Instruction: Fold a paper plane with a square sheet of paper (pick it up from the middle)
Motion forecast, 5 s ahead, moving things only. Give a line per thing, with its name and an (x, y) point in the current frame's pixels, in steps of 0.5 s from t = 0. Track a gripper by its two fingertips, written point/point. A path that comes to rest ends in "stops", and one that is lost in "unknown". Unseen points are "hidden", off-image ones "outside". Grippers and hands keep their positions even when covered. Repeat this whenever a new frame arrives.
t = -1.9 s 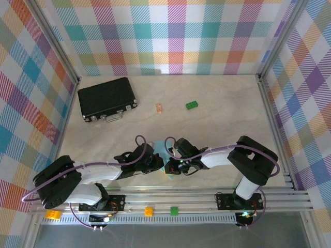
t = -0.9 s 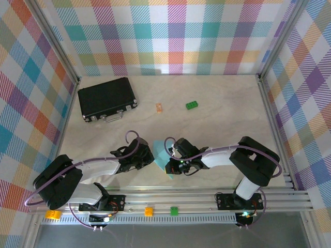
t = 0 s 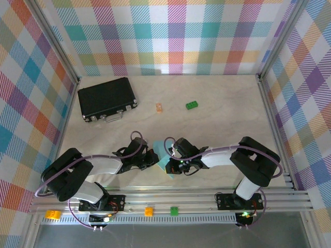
robot's left gripper: (158, 159)/(158, 159) (149, 155)/(149, 155) (163, 160)/(163, 160) (160, 162)/(160, 162) (160, 162)/(160, 162) (160, 161)/(160, 161) (155, 159)/(158, 158) (147, 157)/(153, 154) (147, 159)/(153, 156) (150, 155)/(154, 152) (156, 152)/(160, 148)
robot's right gripper: (166, 172)/(167, 172) (167, 172)/(167, 172) (167, 172)/(168, 172) (165, 171)/(165, 171) (163, 171)/(163, 171) (176, 179)/(178, 179) (171, 165)/(177, 165) (167, 158)/(174, 158) (167, 158)/(173, 158) (169, 159)/(175, 159) (171, 155)/(177, 155)

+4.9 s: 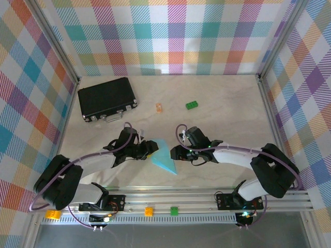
robot's left gripper: (154, 151)/(159, 148) (160, 150)/(161, 149) (157, 144)/(157, 144) (155, 146)/(155, 146) (154, 146)/(154, 146) (155, 147)/(155, 147) (155, 147)/(155, 147) (155, 146)/(155, 146) (156, 146)/(156, 146) (155, 148)/(157, 146) (149, 150)/(156, 144)
robot's right gripper: (171, 156)/(177, 156) (176, 154)/(182, 154) (184, 150)/(189, 150) (174, 162)/(179, 157) (164, 163)/(168, 157) (164, 160)/(166, 157) (166, 158)/(168, 155) (166, 158)/(168, 156) stops

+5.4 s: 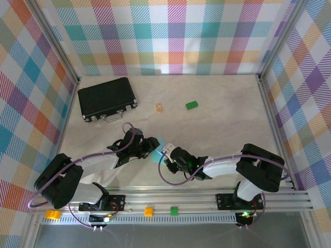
robot's left gripper: (153, 149)/(158, 144) (155, 146)/(155, 146) (155, 147)/(155, 147) (155, 147)/(155, 147) (156, 147)/(156, 147) (156, 147)/(156, 147) (156, 147)/(156, 147) (144, 148)/(154, 140) (146, 149)/(152, 144) (154, 148)/(156, 147) (159, 150)/(159, 150)

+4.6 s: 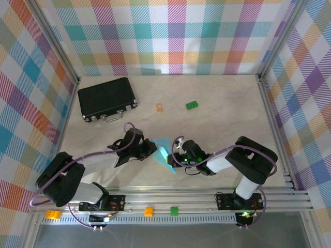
robot's left gripper: (155, 149)/(156, 148) (159, 150)/(159, 150) (159, 152)/(159, 152) (158, 153)/(158, 153) (157, 154)/(157, 154) (157, 154)/(157, 154) (156, 150)/(157, 149) (166, 149)/(166, 149) stops

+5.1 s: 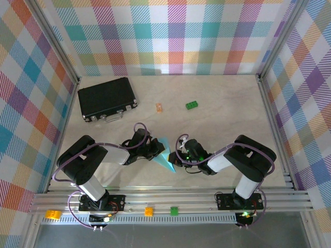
robot's right gripper: (167, 159)/(167, 159) (167, 159)/(167, 159) (167, 160)/(169, 160) (170, 165)/(171, 165) (171, 167)/(173, 167) (172, 169)/(173, 169) (173, 169)/(175, 170) (166, 161)/(166, 161) (164, 164)/(165, 164) (168, 167)/(168, 167) (174, 173)/(174, 173)

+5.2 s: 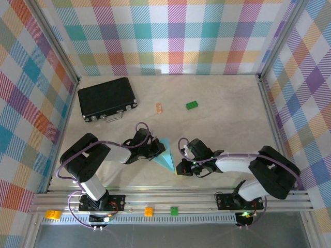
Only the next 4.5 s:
robot's left gripper: (165, 150)/(165, 150) (165, 149)/(165, 149) (165, 149)/(165, 149) (164, 147)/(164, 147) (166, 156)/(166, 156) (163, 155)/(163, 155) (160, 147)/(160, 147) (164, 153)/(164, 153) (159, 147)/(159, 147) (152, 141)/(152, 141)
robot's right gripper: (175, 173)/(176, 173) (164, 160)/(164, 160) (165, 160)/(165, 160) (166, 163)/(166, 163) (166, 165)/(167, 165) stops

